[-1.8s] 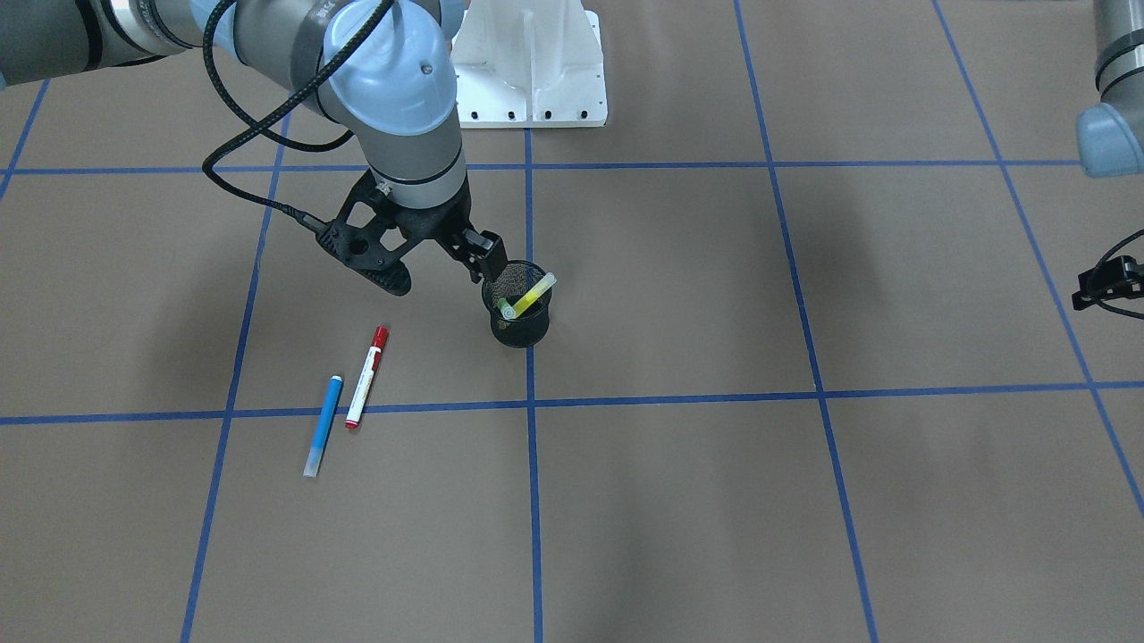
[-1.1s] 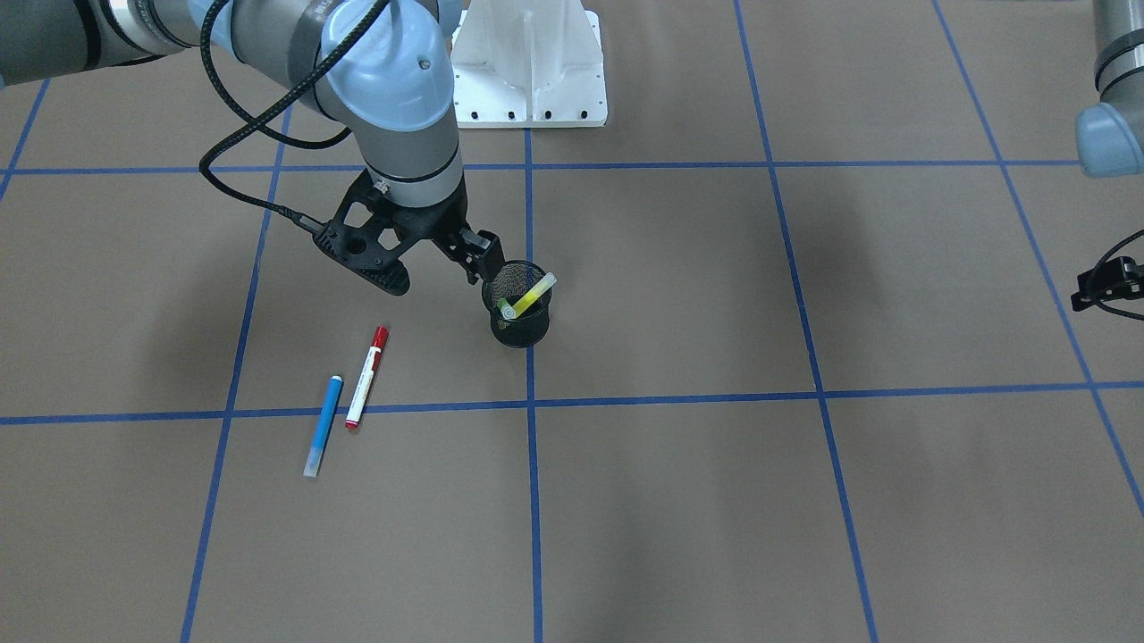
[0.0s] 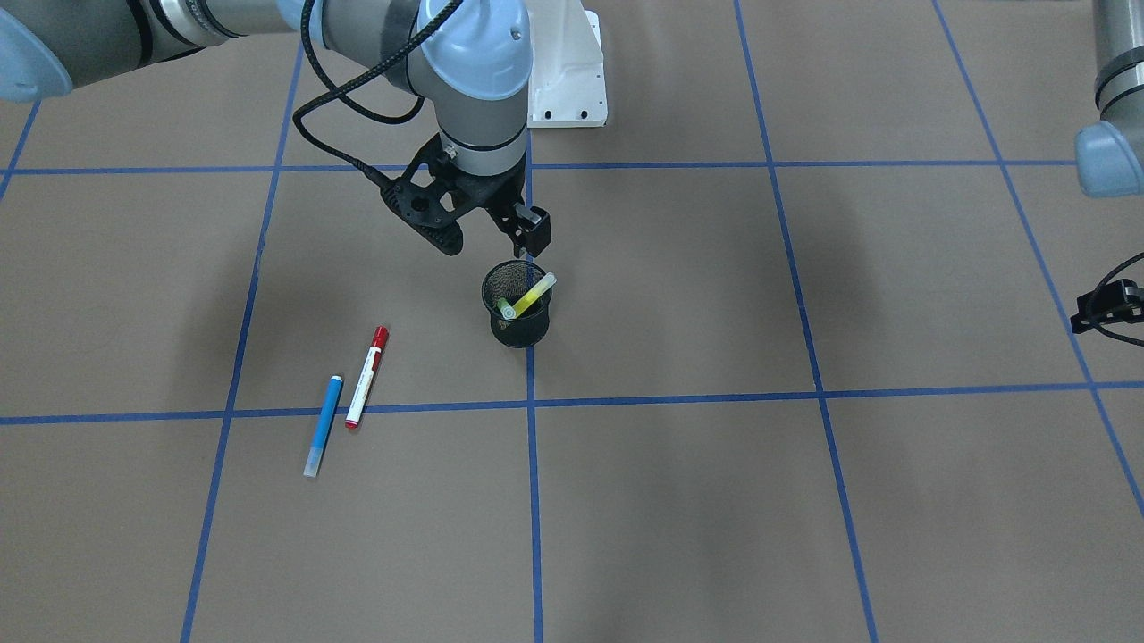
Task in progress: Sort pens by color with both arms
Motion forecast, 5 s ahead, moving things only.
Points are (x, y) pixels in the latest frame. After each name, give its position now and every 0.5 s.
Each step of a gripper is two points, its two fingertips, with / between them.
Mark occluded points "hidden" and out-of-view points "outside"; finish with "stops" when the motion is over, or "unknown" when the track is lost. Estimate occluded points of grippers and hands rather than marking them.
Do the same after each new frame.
robot's right gripper: (518, 251)/(462, 208) (537, 280)/(494, 229) (542, 320)/(503, 271) (560, 296)/(520, 253) (562, 283)/(531, 253) (553, 287)/(525, 261) (551, 288)/(526, 265) (553, 290)/(529, 268) (559, 293)/(535, 273) (562, 292)/(542, 276) (560, 286)/(547, 275)

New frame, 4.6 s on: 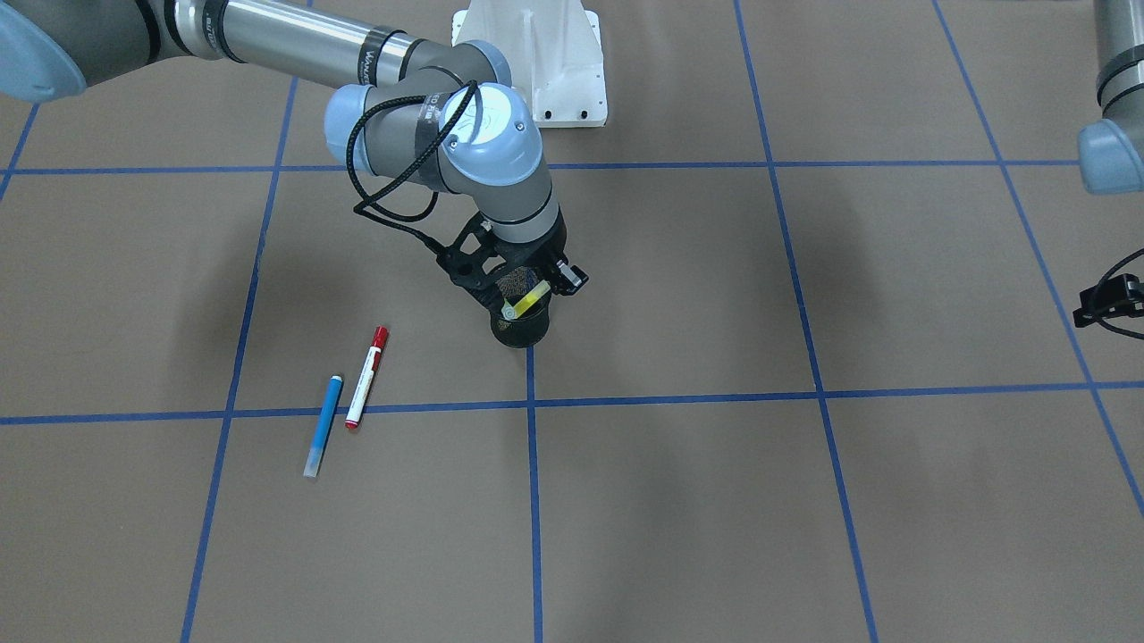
yellow highlighter pen: (527, 302) (525, 302) (522, 303) (519, 300) (510, 279) (501, 258) (478, 242) (451, 251) (421, 283) (391, 314) (382, 375)
robot's left gripper: outside/(1079, 321) outside/(1079, 321) outside/(1079, 320) outside/(1079, 320) outside/(1079, 321) outside/(1080, 320) outside/(1079, 321) outside/(1076, 324) (1128, 332)/(1055, 332) (1027, 326)/(959, 333) (895, 315)/(829, 329)
robot's right gripper: (560, 289)/(545, 276) (560, 285)/(547, 274) (559, 280)/(550, 273) (547, 278)/(539, 270) (543, 274)/(534, 266) (535, 230)/(526, 222) (521, 184)/(511, 176) (462, 213)/(450, 208) (401, 234)/(386, 237) (394, 256)/(381, 262) (386, 323)/(375, 326)

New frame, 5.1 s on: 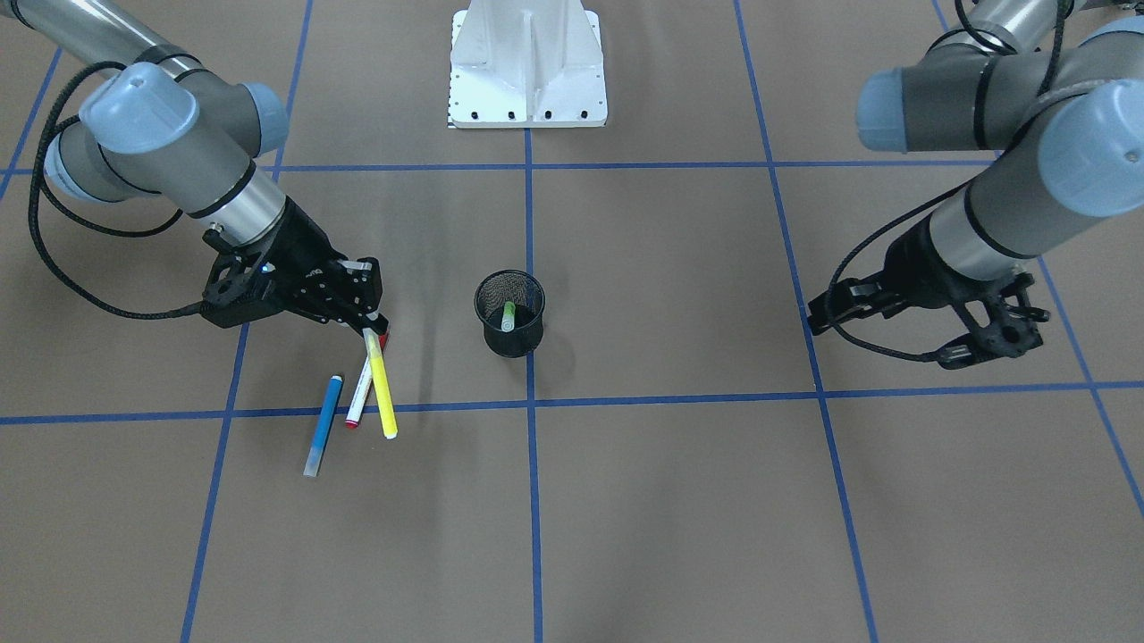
yellow highlighter pen: (381, 382) (403, 399) (424, 416) (436, 425) stops
robot's left gripper: (880, 313)/(814, 327) (768, 293)/(703, 312) (698, 284)/(633, 307) (630, 294)/(564, 323) (579, 313)/(515, 345) (546, 300)/(488, 327) (531, 303)/(492, 321) (523, 313)/(493, 327) (522, 316)/(494, 330) (518, 319)/(497, 329) (510, 319)/(499, 324)
robot's right gripper: (384, 331)/(373, 334) (404, 371)/(393, 372) (430, 377)/(420, 378) (442, 371)/(407, 377) (410, 375)/(354, 379) (319, 397)/(258, 383) (236, 367)/(166, 340) (202, 325)/(124, 300) (176, 295)/(92, 283) (159, 284)/(74, 277) (142, 282)/(58, 274)

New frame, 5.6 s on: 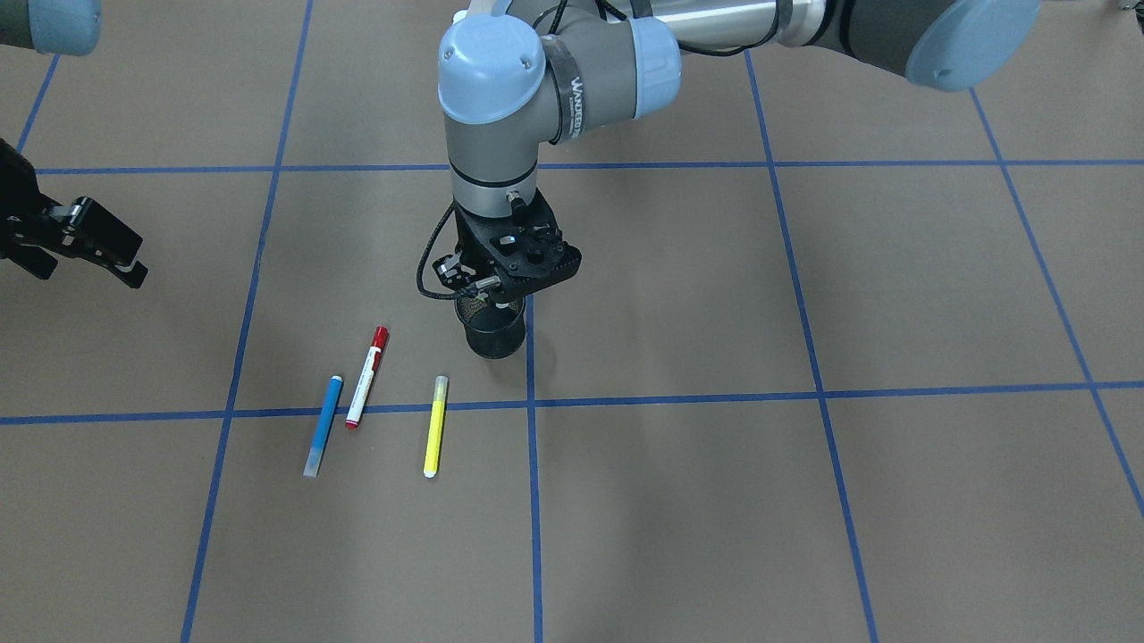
green highlighter pen: hidden hidden (484, 374) (470, 442) (479, 449) (488, 455) (486, 453) (466, 438) (454, 429) stops
robot's left gripper: (504, 298)/(491, 303) (511, 300)/(497, 305) (506, 370)/(491, 374) (484, 426)/(469, 430) (484, 431)/(470, 433) (502, 429)/(489, 431) (515, 421)/(468, 427) (521, 395)/(436, 395) (650, 413)/(566, 415) (858, 381)/(779, 391) (1038, 340)/(961, 349)
robot's right gripper: (140, 280)/(55, 273) (125, 276)/(39, 266) (114, 257)/(29, 246) (116, 259)/(33, 247) (116, 259)/(32, 246) (118, 253)/(34, 242) (119, 251)/(35, 240) (119, 250)/(36, 240) (121, 250)/(37, 240) (118, 250)/(35, 238) (120, 241)/(36, 227)

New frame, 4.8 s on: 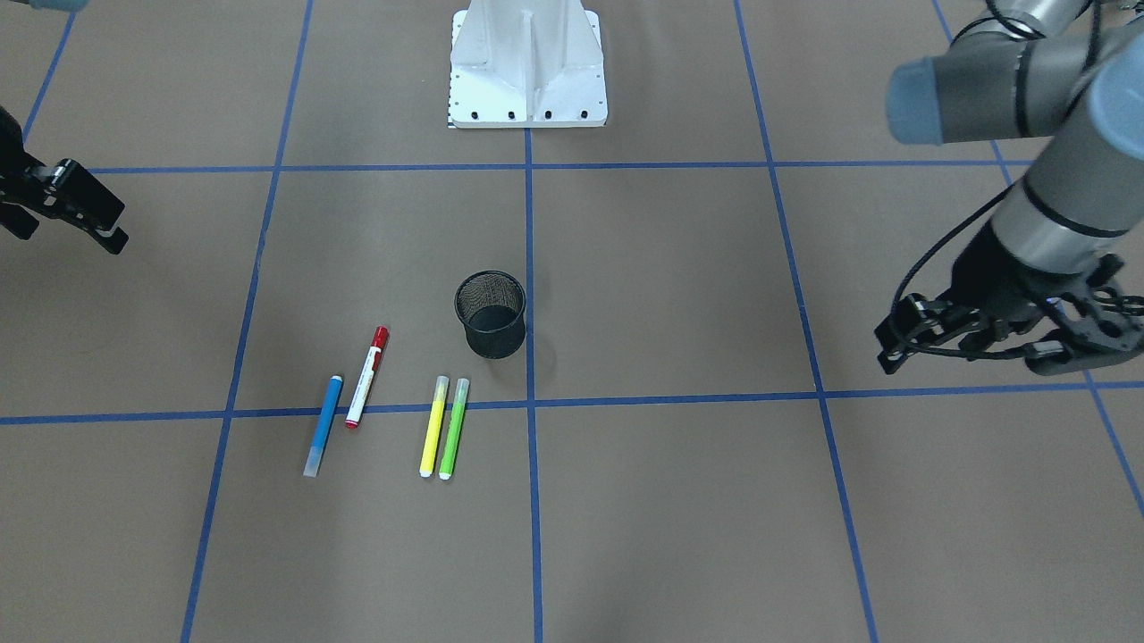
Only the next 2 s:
robot's left gripper: (960, 357)/(885, 368) (1119, 322)/(1038, 327) outside/(1090, 302) outside/(1123, 281) outside/(1132, 272)
robot's right gripper: (120, 246)/(36, 233) (81, 246)/outside outside outside outside

